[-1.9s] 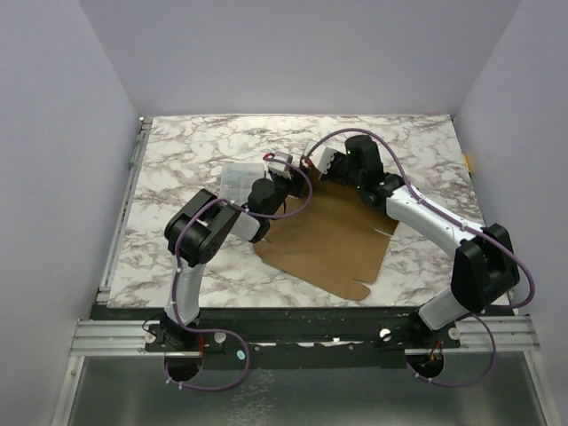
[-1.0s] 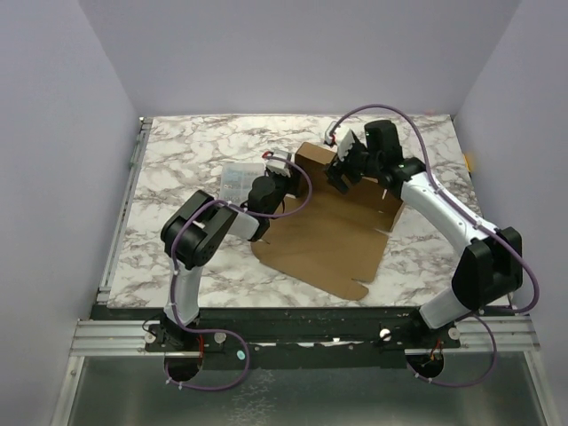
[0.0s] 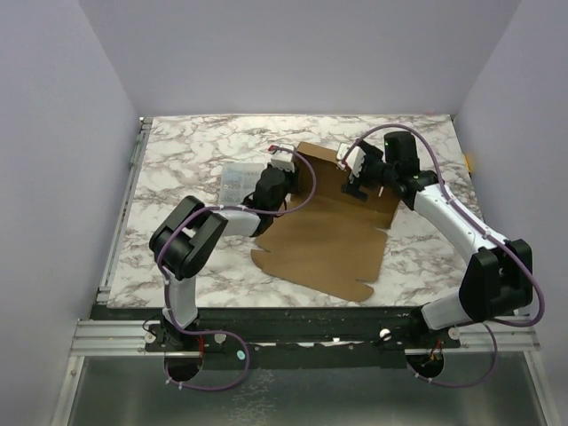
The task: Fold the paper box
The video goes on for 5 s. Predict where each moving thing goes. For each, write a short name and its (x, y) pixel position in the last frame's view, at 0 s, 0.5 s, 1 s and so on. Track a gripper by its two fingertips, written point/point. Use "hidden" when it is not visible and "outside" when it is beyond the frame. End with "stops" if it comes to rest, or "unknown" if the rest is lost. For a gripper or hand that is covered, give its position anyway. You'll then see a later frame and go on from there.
robot's left gripper: (296, 168)/(297, 168) (297, 166)/(298, 166) (296, 165)/(297, 165) (293, 170)/(298, 171) (295, 171)/(296, 171) (294, 171)/(295, 171) (293, 171)/(294, 171) (290, 171)/(296, 172) (285, 171)/(296, 173) (281, 167)/(294, 169) (292, 165)/(292, 165)
robot's right gripper: (345, 187)/(355, 158) (351, 170)/(353, 161) (349, 165)/(350, 161) stops

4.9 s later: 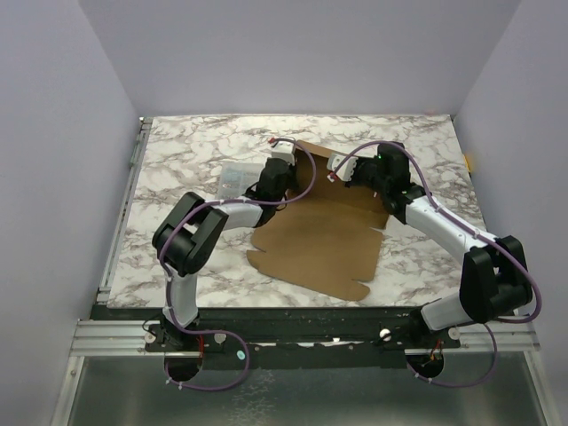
robot's left gripper: (292, 165)/(293, 165) (290, 165)/(294, 165) (277, 173)/(291, 175) (277, 180)/(290, 182) (286, 182)/(287, 182) (284, 181)/(290, 182) (273, 181)/(289, 184) (254, 166)/(279, 171) (264, 151)/(288, 162) (273, 134)/(293, 149) (311, 153)/(319, 185)
robot's right gripper: (346, 161)/(347, 160) (345, 162)/(345, 161) (344, 162)/(345, 161) (344, 163)/(344, 161) (341, 166)/(342, 163) (341, 167)/(341, 164) (338, 171)/(340, 165) (335, 181)/(340, 162) (331, 187)/(341, 159) (357, 194)/(372, 165) (394, 204)/(415, 187)

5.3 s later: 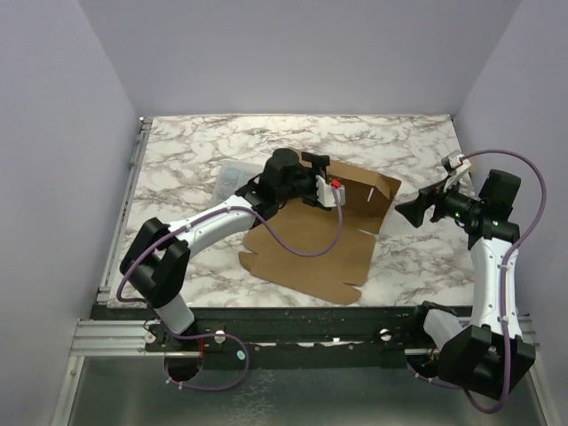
robot's left gripper: (329, 158)/(330, 186) (331, 170)/(330, 183) (323, 164)/(323, 165) (315, 168)/(315, 168) (313, 169)/(318, 181) (317, 147)/(338, 175) (320, 125)/(340, 152) (334, 161)/(338, 193) (323, 163)/(326, 175) (321, 159)/(321, 160) (315, 158)/(315, 158)
robot's right gripper: (397, 205)/(419, 191) (403, 205)/(424, 193) (402, 205)/(422, 195) (408, 189)/(424, 178) (395, 182)/(405, 173) (389, 176)/(399, 165) (387, 188)/(397, 176) (384, 202)/(394, 192) (381, 204)/(391, 197) (377, 205)/(385, 201) (359, 205)/(368, 205)

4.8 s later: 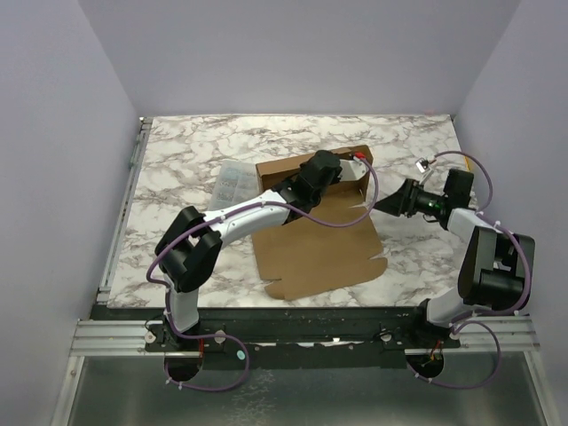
brown cardboard box: (318, 223) (318, 223) (318, 223) (318, 223) (318, 223) (319, 223) (319, 224) (320, 225) (321, 227) (322, 232) (321, 235)
robot's right gripper: (373, 204)/(380, 204) (350, 198)/(362, 199) (342, 190)/(358, 190) (344, 192)/(363, 193) (342, 194)/(360, 195) (337, 194)/(351, 193) (332, 199)/(341, 197) (331, 200)/(338, 198) (331, 199)/(344, 195) (347, 192)/(359, 186) (384, 177)/(391, 173)

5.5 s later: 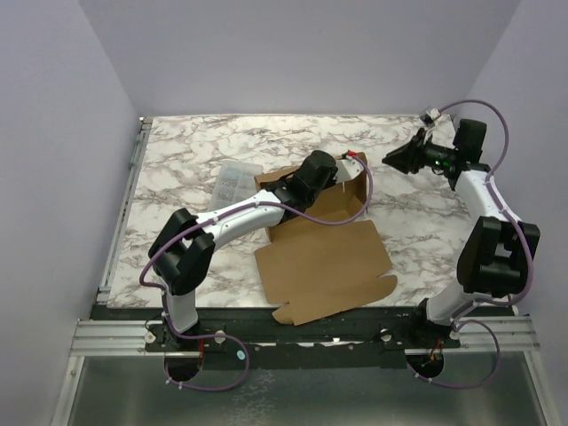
brown cardboard box: (319, 239) (322, 233) (326, 223) (330, 219) (327, 223) (324, 224) stops
robot's left gripper: (315, 167)/(315, 168) (317, 168)/(318, 168) (322, 154)/(322, 154) (326, 157)/(326, 157) (328, 160)/(328, 161) (324, 165)/(324, 165) stops
robot's right gripper: (382, 160)/(385, 156) (368, 140)/(369, 138) (364, 146)/(365, 145) (363, 146)/(364, 145) (357, 162)/(358, 161) (363, 161)/(365, 160) (393, 158)/(399, 153) (376, 171)/(384, 163) (374, 169)/(381, 154) (372, 175)/(376, 158) (370, 180)/(372, 163)

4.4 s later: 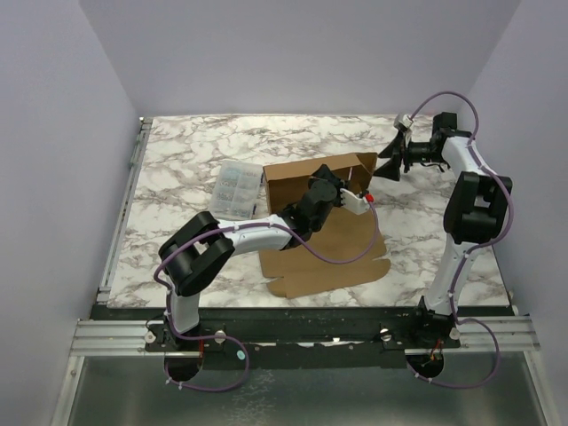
robot's left gripper: (325, 167)/(325, 168) (324, 167)/(324, 168) (324, 167)/(324, 168) (324, 166)/(324, 167) (324, 167)/(324, 167) (325, 168)/(325, 169) (325, 169)/(325, 171) (332, 167)/(336, 177) (324, 160)/(329, 169) (317, 144)/(329, 156) (302, 127)/(325, 143)
robot's right gripper: (373, 173)/(377, 157) (372, 177)/(373, 160) (368, 185)/(368, 168) (366, 188)/(366, 171) (360, 194)/(361, 181) (355, 182)/(358, 177) (351, 182)/(354, 177) (350, 177)/(353, 174) stops

